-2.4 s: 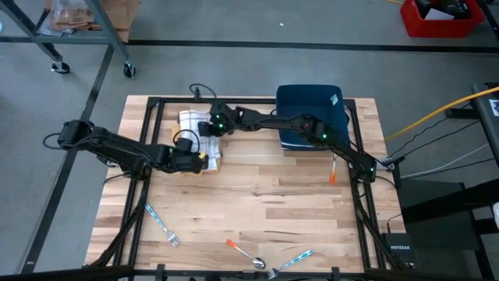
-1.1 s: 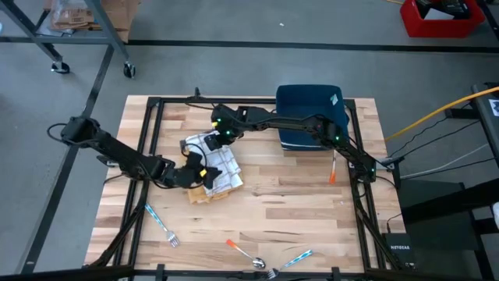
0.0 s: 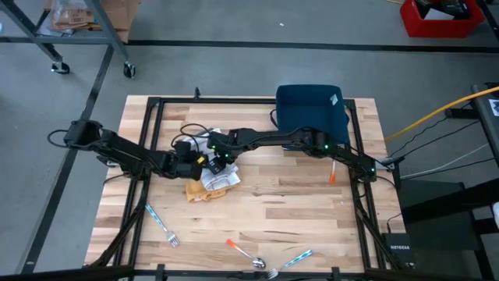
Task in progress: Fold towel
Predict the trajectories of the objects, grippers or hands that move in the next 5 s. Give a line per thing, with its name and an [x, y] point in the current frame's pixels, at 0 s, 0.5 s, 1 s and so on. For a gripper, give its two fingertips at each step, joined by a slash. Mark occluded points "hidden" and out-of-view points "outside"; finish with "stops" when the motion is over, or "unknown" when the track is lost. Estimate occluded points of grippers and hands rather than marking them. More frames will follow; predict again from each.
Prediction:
robot's left gripper: [196, 151]/[203, 152] [202, 151]/[208, 151] [205, 164]/[210, 166] [206, 176]/[211, 178] [209, 177]/[214, 179] [213, 179]/[218, 180] [214, 176]/[218, 177] [210, 175]/[215, 176] [202, 174]/[207, 174] [182, 172]/[188, 171] [181, 174]/[187, 173]
robot's right gripper: [217, 169]/[222, 165] [214, 164]/[219, 160] [207, 156]/[211, 151] [207, 134]/[211, 129] [209, 147]/[214, 144] [207, 139]/[212, 135] [213, 128]/[218, 124] [237, 139]/[243, 135] [247, 153]/[253, 149] [239, 148]/[245, 146] [237, 148]/[243, 147]

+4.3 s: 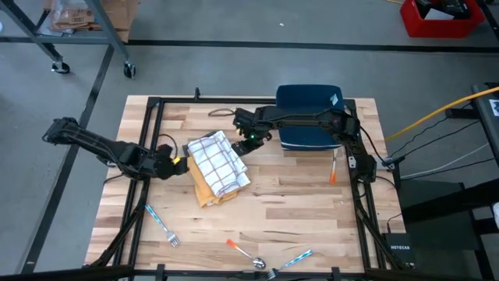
robot's left gripper: [185, 171]/[191, 170] [180, 173]/[187, 172] [188, 177]/[194, 176] [188, 176]/[195, 176] [182, 168]/[187, 169] [180, 166]/[185, 167] [182, 163]/[187, 164] [184, 166]/[190, 166] [191, 169]/[197, 169] [193, 167]/[198, 166] [207, 164]/[212, 163]
robot's right gripper: [243, 154]/[248, 151] [240, 149]/[246, 147] [237, 149]/[243, 148] [236, 153]/[241, 154] [262, 134]/[266, 134] [300, 137]/[304, 138] [288, 149]/[289, 153] [271, 156]/[274, 160] [260, 156]/[262, 159] [259, 167]/[262, 170] [244, 174]/[248, 176]

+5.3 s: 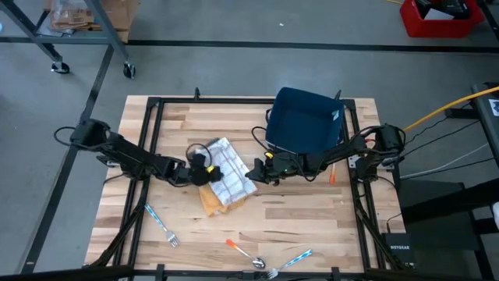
white checked towel: [226, 172] [228, 178] [229, 184] [231, 189] [231, 189] [230, 189] [231, 190] [232, 190] [229, 191] [228, 194] [229, 195]
orange towel: [220, 183] [221, 189] [223, 194] [224, 198] [224, 198] [224, 198] [223, 198] [223, 198] [222, 200] stops
dark gray towel: [221, 168] [222, 173] [223, 179] [225, 183] [225, 183] [225, 183] [228, 183] [229, 183] [231, 185] stops
robot's left gripper: [218, 177]/[223, 176] [223, 187]/[227, 187] [200, 176]/[204, 176] [190, 181]/[196, 180] [197, 188]/[203, 186] [203, 188]/[209, 186] [211, 184]/[216, 182] [218, 185]/[222, 184] [222, 183]/[222, 183] [220, 185]/[222, 185] [218, 185]/[222, 186]
robot's right gripper: [244, 175]/[248, 177] [247, 178]/[252, 180] [251, 183]/[256, 185] [256, 183]/[261, 185] [250, 187]/[255, 189] [241, 188]/[246, 189] [234, 188]/[239, 189] [233, 187]/[237, 188] [228, 188]/[229, 188] [233, 194]/[234, 194] [233, 195]/[237, 196]

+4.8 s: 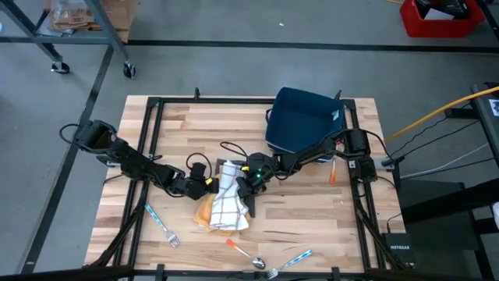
white checked towel: [229, 197] [229, 193] [233, 190] [238, 187] [237, 187] [235, 187] [229, 194] [223, 201] [223, 197] [227, 189] [242, 170]
orange towel: [222, 205] [226, 201] [229, 199] [232, 197] [232, 197] [231, 197] [224, 202] [218, 207] [219, 204] [225, 196] [241, 178]
dark gray towel: [234, 188] [235, 184] [235, 183] [235, 181] [234, 181] [232, 182] [228, 189] [224, 195] [225, 191] [230, 182] [244, 163]
robot's left gripper: [219, 186]/[223, 186] [214, 186]/[218, 187] [214, 187]/[218, 187] [214, 188]/[218, 188] [214, 188]/[218, 188] [214, 188]/[218, 188] [215, 188]/[219, 189] [217, 192]/[220, 193] [220, 189]/[221, 190] [228, 181]/[228, 181] [243, 167]/[243, 167]
robot's right gripper: [234, 198]/[237, 198] [232, 188]/[235, 189] [242, 182]/[247, 183] [253, 174]/[257, 175] [248, 177]/[253, 177] [240, 182]/[244, 183] [231, 194]/[235, 195] [224, 190]/[227, 191] [224, 189]/[224, 189] [227, 178]/[228, 178] [239, 159]/[240, 159]

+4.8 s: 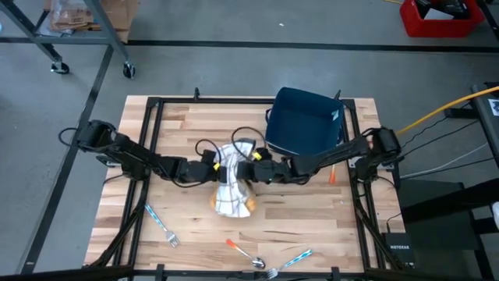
white checked towel: [234, 179] [253, 158] [273, 137] [287, 129] [299, 129] [310, 130] [311, 128] [309, 125] [310, 126] [311, 127] [313, 130]
orange towel: [233, 186] [252, 165] [271, 145] [282, 135] [289, 133] [295, 131] [296, 128] [295, 126] [295, 123] [297, 123] [299, 125]
dark gray towel: [236, 172] [256, 149] [276, 126] [290, 116] [299, 114] [309, 113] [310, 109] [309, 106] [307, 105] stops
blue fabric bin: [305, 124] [305, 124] [305, 124] [305, 124] [305, 124] [305, 124] [305, 125] [306, 125] [307, 126] [313, 127] [315, 128]
robot's left gripper: [236, 173]/[236, 173] [253, 151]/[253, 151] [269, 129]/[269, 129] [299, 111]/[299, 111] [310, 115]/[310, 115] [305, 116]/[305, 116] [300, 110]/[303, 111] [296, 105]/[301, 106] [292, 103]/[297, 103] [295, 106]/[300, 107] [287, 90]/[292, 93]
robot's right gripper: [234, 167]/[234, 167] [248, 144]/[249, 144] [269, 124]/[269, 124] [304, 116]/[305, 116] [319, 118]/[319, 118] [314, 122]/[315, 122] [314, 120]/[318, 124] [314, 121]/[321, 126] [317, 125]/[325, 130] [320, 125]/[328, 130] [320, 116]/[327, 121]

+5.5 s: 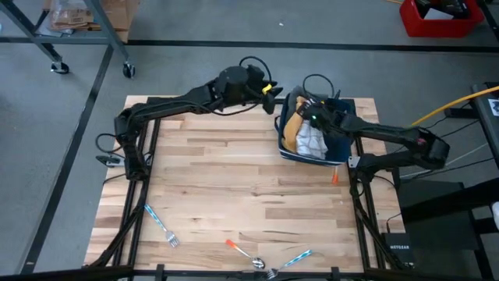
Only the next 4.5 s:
white checked towel: [312, 131] [308, 131] [305, 130] [305, 130] [305, 130] [305, 131] [304, 131] [303, 131] stops
orange towel: [297, 125] [294, 126] [290, 127] [290, 127] [289, 127] [289, 127] [289, 127] [288, 127] stops
robot's left gripper: [278, 84]/[283, 89] [268, 108]/[272, 114] [267, 107]/[271, 114] [267, 107]/[271, 114] [267, 108]/[271, 114] [266, 108]/[270, 114] [266, 108]/[270, 114] [266, 108]/[270, 114] [264, 111]/[268, 117] [266, 116]/[270, 123]
robot's right gripper: [306, 111]/[312, 116] [291, 119]/[297, 124] [292, 103]/[297, 109] [293, 98]/[298, 103] [288, 104]/[293, 110] [293, 104]/[298, 108] [290, 133]/[297, 136] [282, 145]/[289, 146] [279, 118]/[286, 120] [286, 101]/[293, 104]

